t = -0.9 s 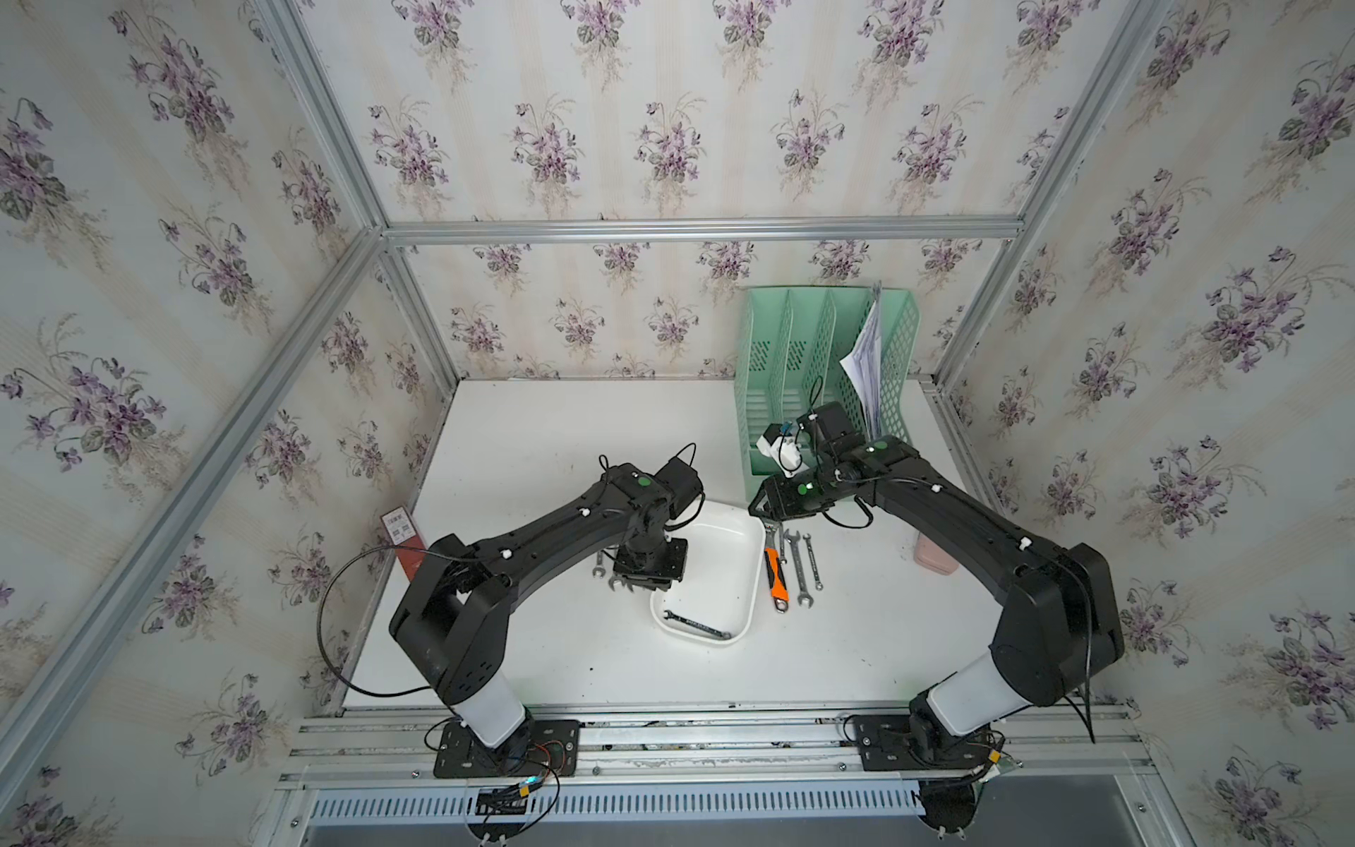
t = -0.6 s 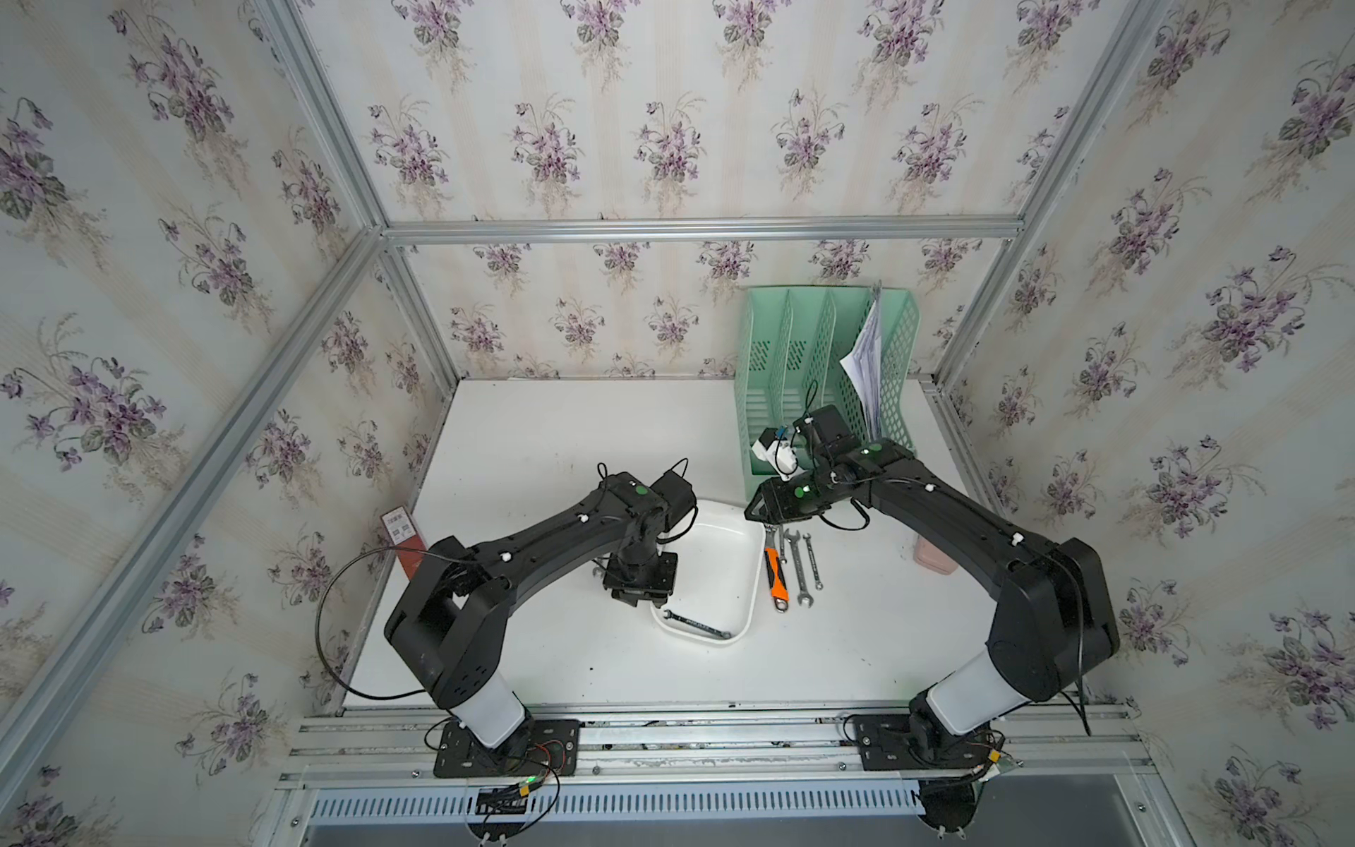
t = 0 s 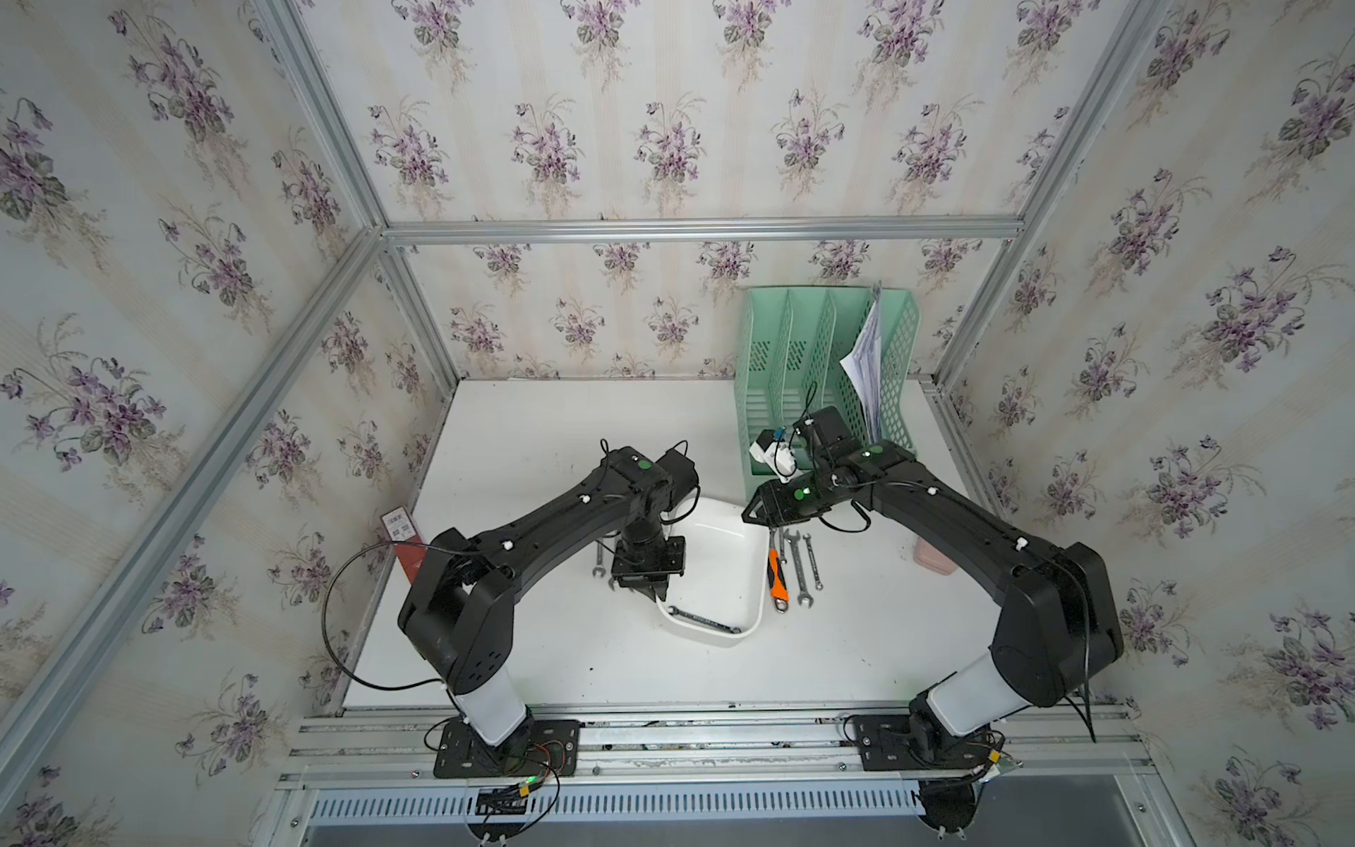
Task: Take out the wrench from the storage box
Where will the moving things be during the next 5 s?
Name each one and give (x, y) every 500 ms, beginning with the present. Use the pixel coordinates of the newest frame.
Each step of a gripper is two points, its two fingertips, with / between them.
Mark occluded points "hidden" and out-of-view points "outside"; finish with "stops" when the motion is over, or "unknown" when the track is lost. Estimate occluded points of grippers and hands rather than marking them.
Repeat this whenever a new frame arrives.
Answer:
white storage box: (714, 570) (699, 616) (702, 592) (715, 580) (718, 579) stops
silver wrench: (703, 620) (699, 603) (705, 553) hidden hidden hidden hidden (725, 545) (726, 546) (729, 545) (733, 534)
robot's left gripper: (660, 599)/(664, 599) (641, 635)/(646, 634) (648, 621)/(653, 621) (661, 611)/(665, 611) (670, 609)/(674, 609) stops
robot's right gripper: (743, 518)/(757, 516) (721, 534)/(733, 529) (719, 538)/(731, 533) (717, 547)/(730, 537) (723, 548)/(738, 532) (719, 550)/(729, 540) (727, 562)/(736, 553) (727, 556)/(735, 550) (726, 554)/(732, 549) (729, 551)/(732, 548) (731, 540)/(734, 537)

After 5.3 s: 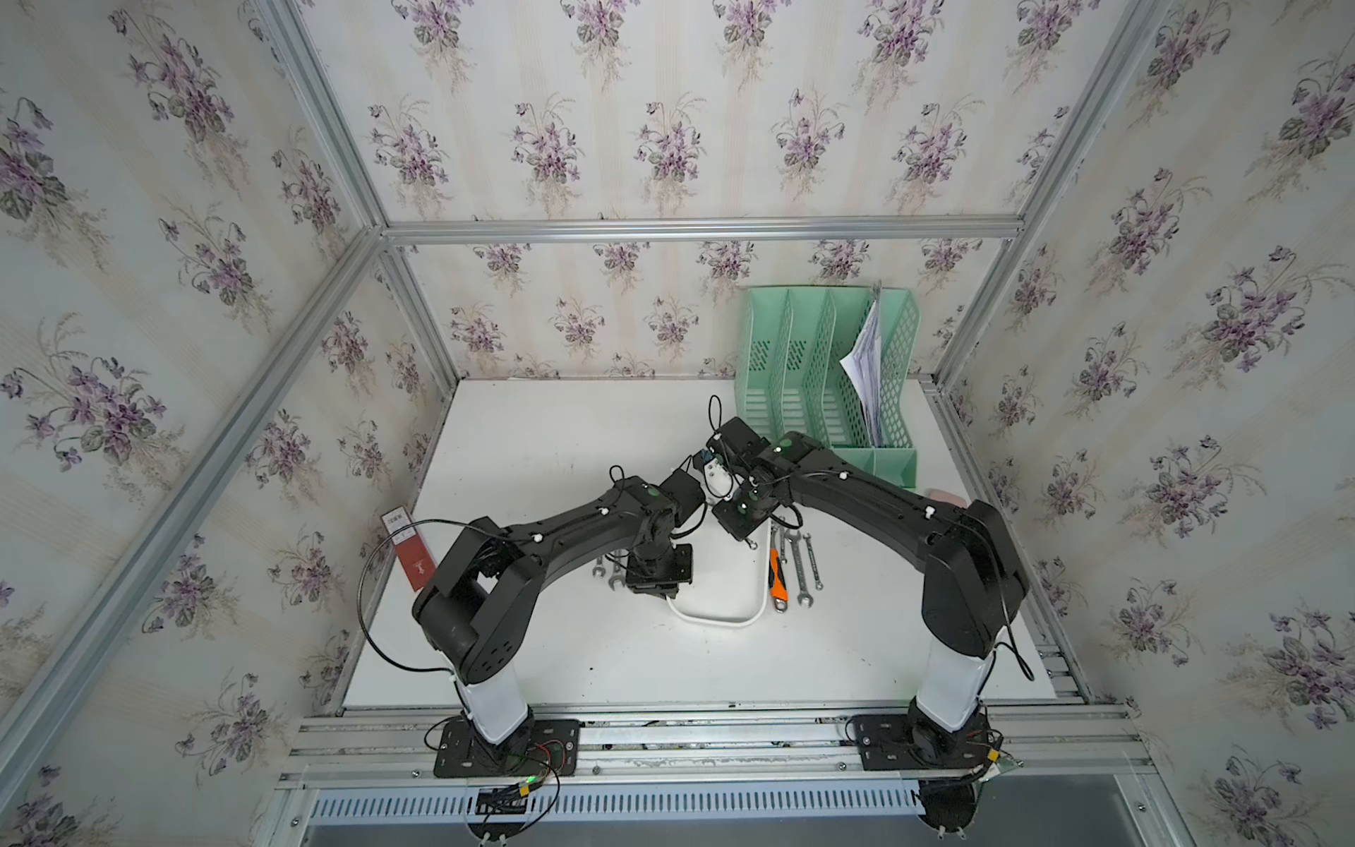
silver wrench: (733, 523) (763, 536) (794, 548) (796, 559) stops
robot's left gripper: (669, 596)/(673, 595) (659, 584)/(668, 584) (659, 575)/(677, 573) (653, 575)/(673, 573) (648, 578)/(668, 576) (647, 578)/(666, 576) (646, 574)/(666, 571) (613, 496)/(641, 493) (501, 481)/(547, 475) (484, 513)/(533, 505) (514, 488)/(564, 490)
robot's right gripper: (730, 526)/(734, 523) (772, 518)/(775, 516) (805, 537)/(809, 536) (788, 554)/(795, 553) (790, 558)/(794, 558) (794, 558)/(798, 558) (806, 558)/(811, 557) (794, 505)/(810, 503) (846, 473)/(894, 478) (866, 493)/(915, 501) (863, 483)/(915, 489)

